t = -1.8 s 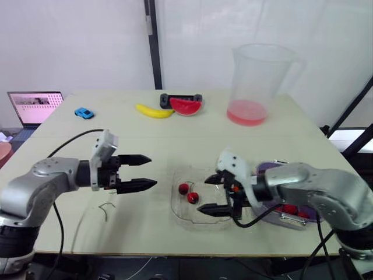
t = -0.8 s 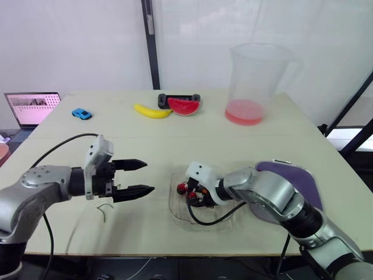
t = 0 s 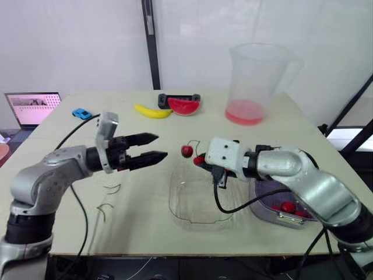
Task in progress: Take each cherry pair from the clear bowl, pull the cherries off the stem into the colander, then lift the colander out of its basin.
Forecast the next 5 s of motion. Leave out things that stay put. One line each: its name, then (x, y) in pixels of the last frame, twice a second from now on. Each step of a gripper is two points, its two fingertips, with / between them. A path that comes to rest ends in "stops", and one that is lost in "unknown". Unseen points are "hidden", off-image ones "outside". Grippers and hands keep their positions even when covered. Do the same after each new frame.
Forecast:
red cherry: (187, 151) (182, 155) (180, 160) (183, 158) (183, 157) (183, 158) (182, 158) (181, 157) (184, 157) (187, 158) (190, 159)
red cherry: (199, 160) (195, 155) (193, 159) (197, 156) (198, 157) (198, 157) (197, 157) (195, 157) (199, 157) (204, 157) (208, 158)
green cherry stem: (195, 145) (185, 142) (183, 149) (187, 148) (188, 148) (188, 148) (186, 148) (185, 148) (187, 148) (191, 148) (194, 148)
clear square bowl: (202, 198) (202, 198) (202, 205) stops
left gripper: (159, 136)/(168, 153) (183, 131)/(190, 146) (189, 135)/(198, 151) (191, 140)/(195, 148) (195, 143)/(197, 146) (196, 140)/(201, 149) (195, 140)/(199, 147) (194, 141)/(196, 144) (197, 141)/(199, 143) (201, 141)/(203, 143) (204, 141)/(206, 143)
right gripper: (200, 155)/(195, 163) (193, 150)/(191, 157) (194, 154)/(192, 160) (196, 152)/(194, 157) (196, 152)/(194, 158) (197, 153)/(195, 159) (199, 147)/(198, 162) (202, 140)/(202, 166) (202, 142)/(201, 167) (203, 147)/(198, 168) (203, 153)/(198, 167)

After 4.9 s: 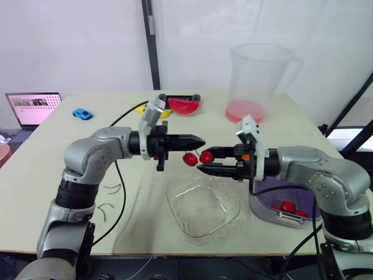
red cherry: (190, 159) (191, 159) (192, 159) (192, 158) (191, 156) (195, 155) (200, 155) (202, 154) (203, 154) (213, 163) (255, 163)
red cherry: (206, 157) (213, 163) (220, 169) (240, 177) (278, 191) (284, 190) (282, 186) (284, 188) (287, 193) (291, 196) (291, 199)
green cherry stem: (194, 148) (196, 149) (198, 150) (199, 150) (197, 147) (201, 146) (207, 146) (208, 145) (208, 145) (210, 146) (211, 147)
left gripper: (204, 141)/(206, 143) (205, 142)/(207, 143) (206, 142)/(208, 144) (206, 141)/(207, 143) (204, 137)/(205, 139) (208, 136)/(209, 138) (213, 136)/(215, 138) stops
right gripper: (202, 152)/(196, 167) (207, 158)/(203, 170) (212, 165)/(210, 173) (234, 169)/(230, 178) (279, 171)/(271, 187) (250, 160)/(240, 181) (201, 146)/(192, 171) (197, 147)/(189, 163) (201, 150)/(193, 160) (211, 159)/(204, 169) (253, 159)/(247, 170)

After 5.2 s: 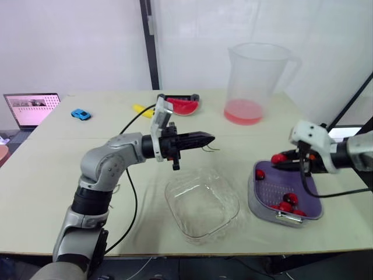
red cherry: (279, 159) (280, 172) (282, 186) (284, 192) (286, 192) (286, 192) (285, 192) (284, 192) stops
green cherry stem: (210, 147) (192, 152) (174, 157) (138, 178) (102, 203) (93, 211) (93, 211) (93, 211) (95, 211) stops
left gripper: (214, 136)/(215, 138) (196, 142)/(197, 144) (177, 147)/(179, 149) (141, 168)/(143, 169) (106, 182)/(114, 186) (115, 171)/(128, 182) (158, 160)/(163, 179) (200, 148)/(198, 176) (200, 150)/(201, 178) (200, 153)/(203, 181) (198, 154)/(204, 181)
right gripper: (277, 155)/(272, 166) (274, 142)/(273, 158) (270, 130)/(275, 151) (255, 132)/(263, 156) (246, 140)/(254, 167) (251, 143)/(259, 169) outside outside outside (288, 216)/(288, 224) (287, 216)/(285, 223)

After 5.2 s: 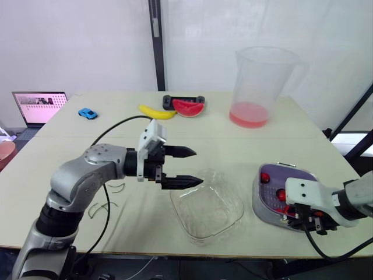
red cherry: (283, 195) (282, 195) (281, 194) (290, 188) (294, 182) (298, 176) (298, 175) (297, 175) (279, 168) (249, 157) (226, 148)
red cherry: hidden hidden hidden (302, 194) (307, 188) (312, 182) (311, 182) (310, 182) hidden hidden hidden
green cherry stem: (96, 210) (96, 210) (96, 210) (98, 210) hidden hidden hidden (97, 210) (95, 211) (91, 213) (88, 214)
purple colander: (290, 196) (290, 196) (291, 193) (298, 188) (302, 181) (307, 174) (306, 174) (304, 175) (284, 167) (250, 154) (223, 143)
red cherry: (265, 178) (265, 178) (265, 177) (273, 170) (277, 162) (282, 155) (280, 155) (279, 156) (261, 154) (232, 149) (208, 147)
red cherry: (290, 211) (289, 211) (290, 208) (299, 204) (303, 197) (308, 190) (306, 190) (305, 190) (286, 181) (254, 166) (229, 154)
left gripper: (197, 154)/(204, 181) (197, 154)/(204, 181) (200, 157)/(206, 185) (206, 146)/(211, 173) (208, 147)/(212, 174) (210, 148)/(213, 176) (208, 147)/(212, 175) (204, 146)/(209, 174) (190, 149)/(198, 175) (168, 155)/(181, 178) (149, 158)/(165, 178)
right gripper: (286, 215)/(284, 223) (284, 218)/(283, 221) (286, 216)/(284, 219) (296, 212)/(295, 216) (300, 206)/(299, 210) (305, 201)/(304, 204) (304, 200)/(303, 203) (303, 199)/(302, 203) (286, 189)/(285, 192) (256, 171)/(255, 174) (233, 152)/(233, 157)

